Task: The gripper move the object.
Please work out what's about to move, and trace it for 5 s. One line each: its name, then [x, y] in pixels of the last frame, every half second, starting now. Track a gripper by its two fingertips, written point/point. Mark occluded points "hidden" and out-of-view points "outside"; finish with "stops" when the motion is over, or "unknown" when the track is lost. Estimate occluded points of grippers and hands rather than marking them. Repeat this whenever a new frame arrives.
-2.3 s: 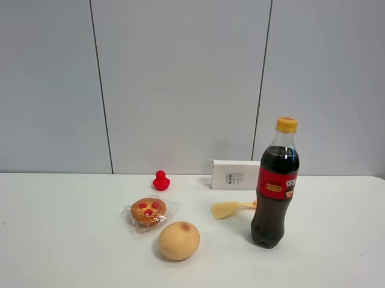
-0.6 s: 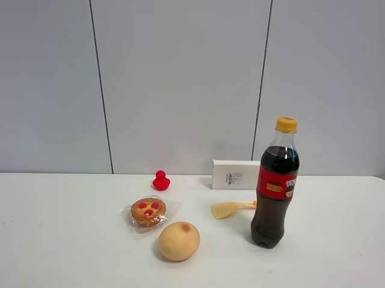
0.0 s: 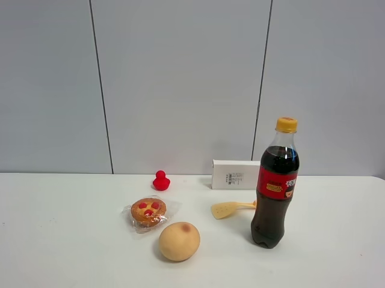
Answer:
black robot gripper: outside [84, 133]/[81, 131] [107, 147]/[104, 145] [141, 159]/[130, 158] [158, 157]/[128, 158] [166, 168]/[135, 167] [173, 171]/[143, 166] [173, 173]/[143, 167] [176, 170]/[147, 165] [179, 176]/[151, 170] [179, 180]/[152, 174]

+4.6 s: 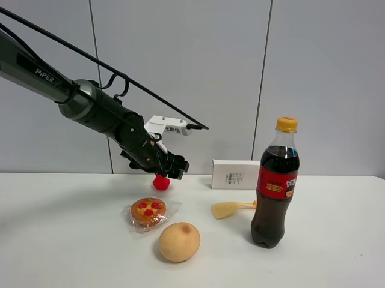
red toy duck: [161, 181] [161, 181] [161, 181] [161, 181] [157, 176] [151, 167] [145, 159] [109, 144] [80, 161] [93, 196] hidden
black robot gripper: [179, 179]/[152, 173] [179, 180]/[152, 174] [174, 183]/[154, 177] [170, 185]/[155, 181] [165, 181]/[152, 176] [160, 173]/[146, 168] [154, 166]/[140, 159] [120, 155]/[103, 146] [96, 171]/[71, 165] [102, 207]/[84, 198] [120, 226]/[105, 218]

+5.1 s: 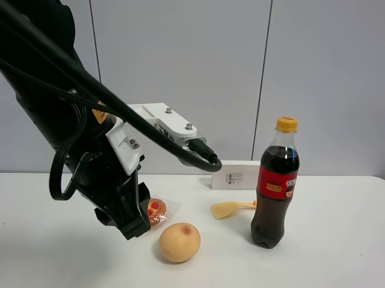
red toy duck: hidden [170, 230] [177, 242] [189, 253] [200, 260] [208, 266] [206, 273] [204, 279] [202, 280] hidden [191, 277]
black robot gripper: [123, 229]/[108, 221] [152, 248]/[147, 233] [170, 266]/[169, 249] [182, 275]/[180, 258] [193, 282]/[190, 264] [202, 287]/[198, 271] [200, 287]/[196, 277] [198, 287]/[194, 283] [196, 287]/[192, 283] [197, 287]/[189, 276] [205, 258]/[192, 234]

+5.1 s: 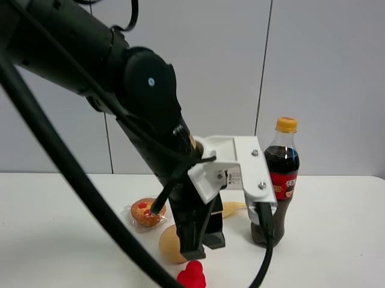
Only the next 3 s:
black robot gripper: [208, 248]/[193, 221] [175, 163]/[159, 149] [75, 107]/[71, 104] outside outside outside outside

